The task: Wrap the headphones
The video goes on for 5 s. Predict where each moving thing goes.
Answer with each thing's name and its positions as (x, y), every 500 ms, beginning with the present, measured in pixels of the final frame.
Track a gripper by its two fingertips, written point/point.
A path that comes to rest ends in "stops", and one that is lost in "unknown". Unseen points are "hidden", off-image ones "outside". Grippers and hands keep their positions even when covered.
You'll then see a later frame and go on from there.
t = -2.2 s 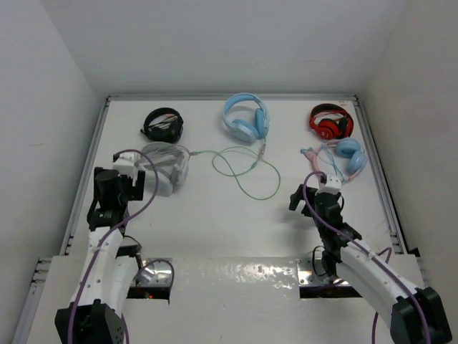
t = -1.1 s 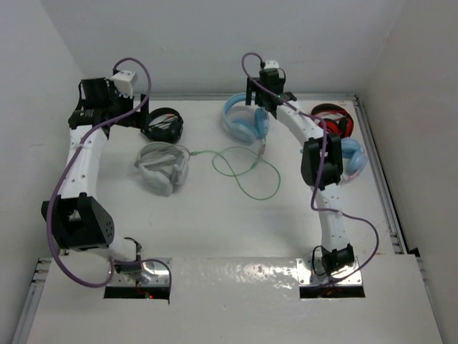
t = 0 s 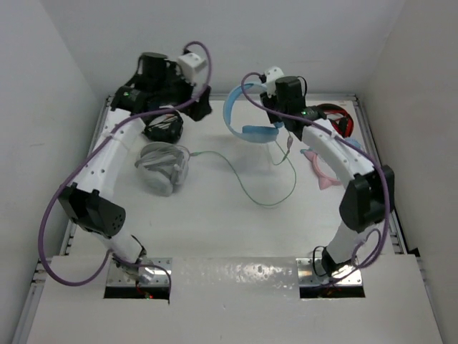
light blue headphones: (252, 113) (229, 135) (222, 138) (212, 143) (213, 142) (212, 142) (213, 145) (215, 147) (214, 147) (207, 143) (204, 137)
green headphone cable: (257, 174) (251, 181) (247, 185) (236, 189) (234, 189) (233, 189) (231, 192) (231, 194) (231, 196) (226, 194) (222, 193)
robot's left gripper: (190, 94)/(210, 110) (201, 118)/(221, 134) (208, 127)/(215, 132) (193, 134)/(201, 137) (195, 132)/(203, 136) (196, 130)/(204, 134) (197, 130)/(206, 132) (196, 133)/(205, 135) (196, 132)/(204, 135) (189, 128)/(197, 132) (188, 125)/(196, 129)
robot's right gripper: (271, 111)/(280, 107) (249, 133)/(258, 127) (240, 137)/(260, 122) (248, 128)/(271, 110) (219, 128)/(238, 109) (221, 129)/(226, 125) (224, 132)/(232, 127) (228, 139)/(236, 135) (228, 139)/(247, 128) (227, 157)/(243, 131) (203, 175)/(209, 147)

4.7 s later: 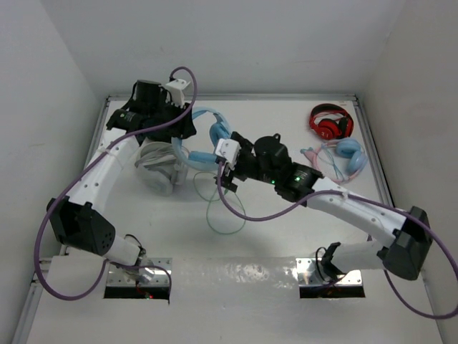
light blue headphones: (203, 140) (205, 134) (210, 133) (217, 136) (225, 140) (230, 146) (234, 150) (238, 153) (232, 151) (221, 145) (210, 143)
green headphone cable: (220, 193) (223, 192) (225, 192) (226, 191) (227, 192) (229, 194) (231, 196) (232, 198) (232, 196) (230, 194) (227, 196)
robot's left gripper: (188, 127)/(196, 131) (188, 125)/(197, 128) (190, 119)/(198, 124) (195, 125)/(202, 131) (199, 127)/(205, 133) (201, 133)/(206, 140) (203, 133)/(208, 141) (207, 134)/(212, 142) (210, 137)/(214, 145) (197, 139)/(203, 143) (186, 132)/(192, 135)
robot's right gripper: (214, 175)/(224, 147) (199, 168)/(206, 144) (205, 162)/(208, 153) (215, 166)/(218, 156) (221, 167)/(224, 158) (230, 173)/(232, 165) (235, 176)/(237, 168) (240, 178)/(242, 169) (242, 180)/(245, 171) (232, 177)/(245, 152) (255, 145)/(265, 136)

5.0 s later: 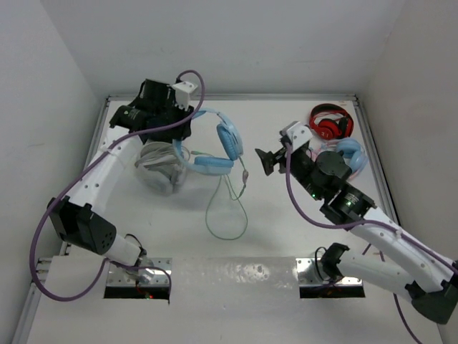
light blue headphones: (209, 143) (214, 111) (216, 91) (210, 83) (210, 98) (226, 134) (239, 158) (243, 165) (250, 160) (244, 125) (243, 97)
green headphone cable: (226, 196) (228, 187) (230, 181) (236, 177) (247, 180) (250, 183) (252, 171) (256, 156) (259, 148) (251, 129) (244, 116)
robot's left gripper: (185, 130)/(191, 133) (187, 96)/(193, 99) (190, 77)/(197, 80) (181, 74)/(187, 75) (167, 81)/(173, 83) (207, 116)/(211, 119) (228, 136)/(231, 140) (230, 144)/(232, 148) (241, 139)/(243, 142) (237, 106)/(239, 110) (229, 72)/(232, 76)
robot's right gripper: (257, 147)/(279, 132) (253, 165)/(274, 148) (249, 155)/(269, 143) (263, 139)/(264, 138) (284, 132)/(284, 132) (273, 128)/(273, 128) (263, 104)/(265, 101) (261, 99)/(265, 95) (265, 109)/(268, 108) (241, 127)/(256, 117) (236, 138)/(254, 131)

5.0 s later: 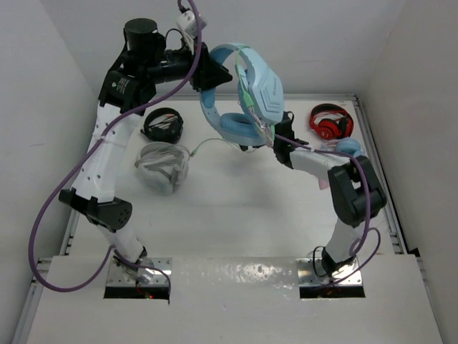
light blue headphones: (243, 97) (241, 76) (230, 46) (201, 31) (199, 72) (203, 140) (212, 134) (227, 113) (222, 125) (223, 144) (229, 160)
green headphone cable: (243, 116) (241, 100) (233, 82) (200, 82) (202, 115) (233, 145) (231, 134) (239, 131) (234, 138) (244, 144) (254, 145)
robot's left gripper: (229, 72)/(232, 76) (225, 57)/(228, 60) (214, 42)/(218, 43) (173, 36)/(178, 35) (164, 62)/(169, 62) (187, 111)/(190, 114) (201, 127)/(203, 131) (205, 86)/(209, 89) (203, 104)/(206, 107) (206, 116)/(209, 119) (214, 125)/(216, 128)
robot's right gripper: (236, 138)/(254, 131) (237, 134)/(242, 133) (233, 137)/(233, 137) (203, 186)/(203, 186) (206, 183)/(206, 183) (249, 134)/(249, 134) (281, 117)/(281, 117) (232, 151)/(232, 151) (225, 134)/(225, 134) (276, 105)/(277, 105) (294, 105)/(294, 105)

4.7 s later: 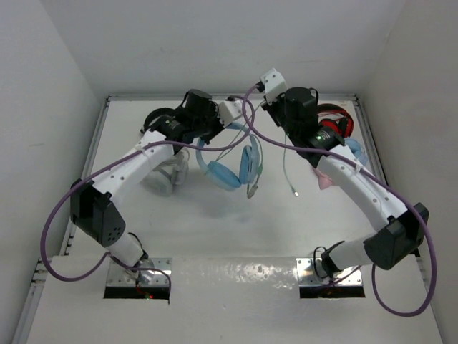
light blue headphones: (229, 158) (229, 162) (236, 151) (250, 123) (258, 114) (258, 107) (225, 67) (200, 58) (198, 121) (204, 154) (215, 151)
green headphone cable: (254, 145) (255, 145) (255, 137) (257, 120) (259, 110) (255, 105) (224, 85) (199, 84) (199, 126) (207, 148) (218, 145)
robot's left gripper: (215, 126)/(217, 130) (216, 125)/(218, 129) (224, 122)/(226, 126) (238, 88)/(241, 92) (244, 84)/(246, 87) (243, 79)/(246, 82) (191, 57)/(194, 57) (171, 54)/(175, 52) (170, 104)/(173, 105) (185, 131)/(187, 134) (206, 128)/(208, 131)
robot's right gripper: (277, 101)/(277, 101) (296, 112)/(296, 112) (286, 105)/(287, 105) (246, 121)/(247, 121) (226, 131)/(229, 131) (224, 138)/(225, 138) (205, 178)/(205, 178) (188, 185)/(188, 185) (202, 169)/(202, 169) (241, 143)/(241, 143) (249, 122)/(249, 122)

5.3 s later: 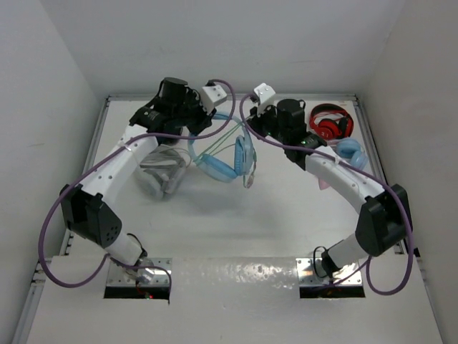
light blue headphones: (223, 149) (225, 148) (222, 142) (224, 130) (225, 127) (225, 127) (225, 129) (225, 133) (251, 155) (279, 179) (306, 192)
green headphone cable: (225, 143) (228, 142) (225, 138) (225, 128) (226, 127) (226, 127) (225, 128) (226, 132) (252, 155) (281, 180) (306, 191)
robot's left gripper: (210, 121)/(213, 124) (213, 124)/(215, 127) (204, 113)/(207, 116) (199, 108)/(202, 110) (202, 112)/(206, 114) (201, 112)/(205, 114) (200, 114)/(204, 115) (196, 110)/(210, 117) (192, 102)/(214, 111) (170, 95)/(194, 101) (165, 100)/(189, 107)
robot's right gripper: (248, 120)/(248, 119) (242, 142)/(253, 134) (256, 166)/(274, 156) (278, 159)/(296, 148) (243, 126)/(265, 114) (237, 122)/(259, 112) (235, 129)/(252, 121) (240, 130)/(252, 125) (251, 148)/(262, 144) (296, 184)/(308, 181) (321, 199)/(334, 200)

